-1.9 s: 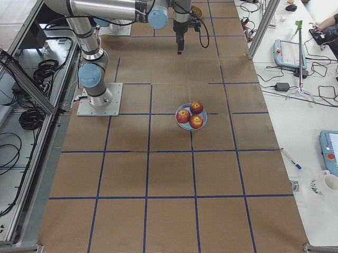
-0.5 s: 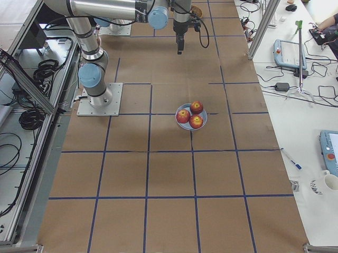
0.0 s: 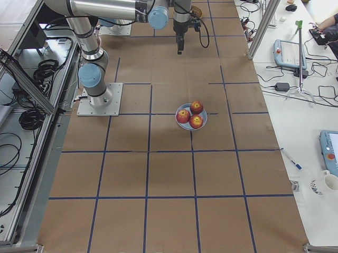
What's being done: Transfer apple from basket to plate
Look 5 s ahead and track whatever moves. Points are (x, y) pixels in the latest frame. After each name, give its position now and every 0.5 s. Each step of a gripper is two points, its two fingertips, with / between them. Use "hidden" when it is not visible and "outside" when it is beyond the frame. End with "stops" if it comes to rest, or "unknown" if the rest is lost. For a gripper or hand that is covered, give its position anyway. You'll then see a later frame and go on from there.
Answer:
robot's left gripper: (181, 5)/(176, 10) (186, 6)/(181, 11) (190, 9)/(184, 13) (191, 11)/(185, 15) (190, 14)/(185, 18) (188, 17)/(186, 19) (190, 13)/(187, 16) (189, 16)/(187, 19) (183, 32)/(182, 35) (184, 47)/(183, 51) (186, 54)/(184, 58)

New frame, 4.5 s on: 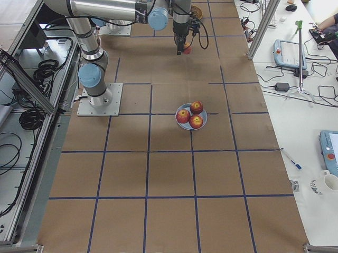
red-yellow apple: (186, 49) (186, 52) (186, 55) stops
robot's left gripper: (184, 47)/(183, 51) (186, 54)/(184, 58) (185, 55)/(184, 59) (185, 54)/(184, 59) (186, 49)/(184, 56) (187, 36)/(184, 44) (181, 10)/(177, 17) outside stops
robot's right gripper: (177, 44)/(179, 55) (177, 44)/(179, 55) (177, 44)/(179, 55) (177, 44)/(179, 55) (177, 44)/(179, 55) (177, 44)/(179, 55) (178, 44)/(179, 55) (184, 41)/(185, 51) (187, 40)/(188, 49) (187, 45)/(187, 54) (187, 50)/(187, 59)

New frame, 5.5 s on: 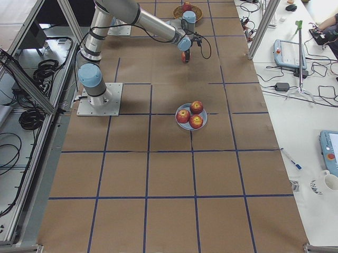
red-yellow apple: (186, 57) (188, 55) (191, 53) (193, 60) (195, 75) (194, 89) (193, 102) (193, 107) stops
robot's right gripper: (186, 54)/(187, 62) (186, 56)/(187, 62) (190, 52)/(190, 58) (195, 58)/(195, 64) (195, 80)/(197, 87) (192, 99)/(194, 107) (191, 105)/(194, 112) (192, 106)/(194, 114) (195, 99)/(199, 112) (195, 72)/(200, 84) (184, 47)/(187, 58)

